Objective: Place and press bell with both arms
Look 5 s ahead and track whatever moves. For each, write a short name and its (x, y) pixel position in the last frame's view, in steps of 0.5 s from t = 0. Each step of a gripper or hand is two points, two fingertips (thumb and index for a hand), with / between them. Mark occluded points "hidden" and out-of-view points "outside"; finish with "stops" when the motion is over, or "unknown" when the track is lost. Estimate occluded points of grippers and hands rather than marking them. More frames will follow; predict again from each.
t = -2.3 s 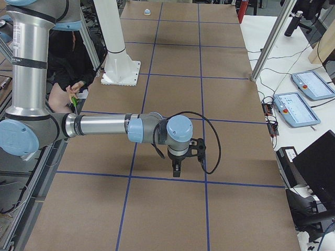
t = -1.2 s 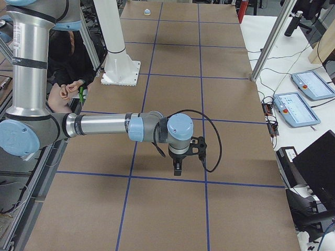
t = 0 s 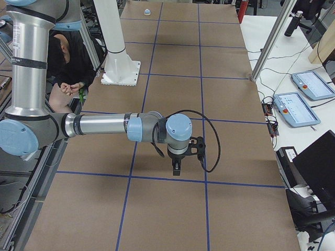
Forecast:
hand on the left: (70, 89)/(69, 94) (70, 89)/(69, 94) (70, 89)/(69, 94) (70, 89)/(69, 94) (70, 89)/(69, 94) (70, 94)/(71, 99) (72, 103)/(73, 108) (76, 103)/(76, 109) (80, 102)/(79, 109) (83, 101)/(81, 107) (85, 99)/(83, 105)
hand on the right: (70, 86)/(69, 90) (69, 86)/(69, 90) (69, 86)/(69, 90) (69, 86)/(69, 90) (69, 86)/(69, 90) (67, 81)/(65, 84) (63, 71)/(57, 71) (60, 68)/(54, 68) (61, 68)/(56, 69) (64, 71)/(60, 72) (67, 73)/(63, 75)
robot's left gripper: outside (162, 0)/(166, 10) (150, 6)/(157, 13) (145, 13)/(154, 17) (143, 13)/(151, 15) stops
robot's right gripper: (176, 152)/(176, 171) (177, 152)/(177, 171) (179, 150)/(179, 169) (180, 150)/(181, 169) (181, 148)/(182, 167) stops

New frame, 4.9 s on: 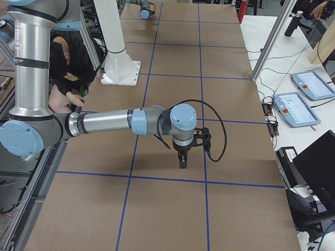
small blue and white bell: hidden hidden hidden hidden hidden hidden (175, 24) (185, 37) (195, 49) (199, 60) (201, 70)
robot's left gripper: (142, 12)/(150, 13) (142, 12)/(148, 13) (142, 8)/(148, 10) (140, 5)/(146, 8) (137, 5)/(143, 9) (147, 15)/(152, 19) (168, 23)/(172, 28) (184, 29)/(187, 35) (195, 47)/(195, 52) (200, 60)/(200, 64) (201, 69)/(200, 74)

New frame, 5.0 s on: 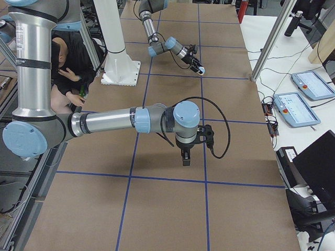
robot's left gripper: (201, 70)/(200, 74) (202, 71)/(201, 76) (201, 72)/(201, 77) (200, 73)/(200, 79) (201, 70)/(200, 77) (212, 60)/(211, 67) (218, 48)/(216, 55) (216, 31)/(213, 37) (208, 11)/(204, 17) (199, 2)/(194, 8) (192, 0)/(187, 6)
robot's right gripper: (184, 143)/(186, 162) (184, 144)/(186, 163) (184, 145)/(185, 163) (184, 145)/(185, 164) (182, 147)/(183, 165) (181, 148)/(182, 167) (195, 133)/(197, 150) (209, 98)/(210, 112) (206, 78)/(205, 90) (203, 71)/(202, 77) (199, 69)/(199, 69)

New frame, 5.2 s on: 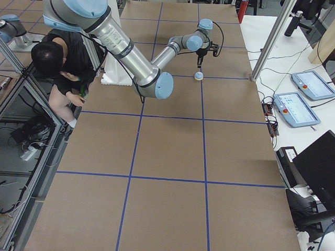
robot's left gripper: (191, 0)/(187, 6) (190, 0)/(186, 5) outside/(186, 5) (191, 0)/(186, 6) (190, 0)/(186, 6) (190, 0)/(186, 6) (190, 0)/(186, 6) (188, 0)/(184, 5) outside/(182, 0) outside outside
robot's right gripper: (199, 68)/(199, 68) (200, 69)/(200, 69) (201, 70)/(201, 70) (200, 72)/(200, 72) (200, 74)/(200, 74) (199, 75)/(199, 75) (201, 68)/(201, 68) (200, 66)/(199, 73) (198, 87)/(199, 98) (192, 114)/(195, 128) (174, 140)/(175, 158)

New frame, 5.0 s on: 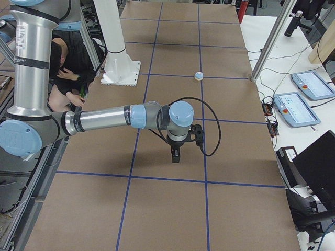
robot's right gripper: (173, 141)/(174, 159) (164, 151)/(164, 169) (162, 154)/(161, 173) (173, 155)/(173, 174) (178, 155)/(179, 174) (181, 152)/(182, 172) (185, 152)/(187, 171) (186, 155)/(187, 175) stops

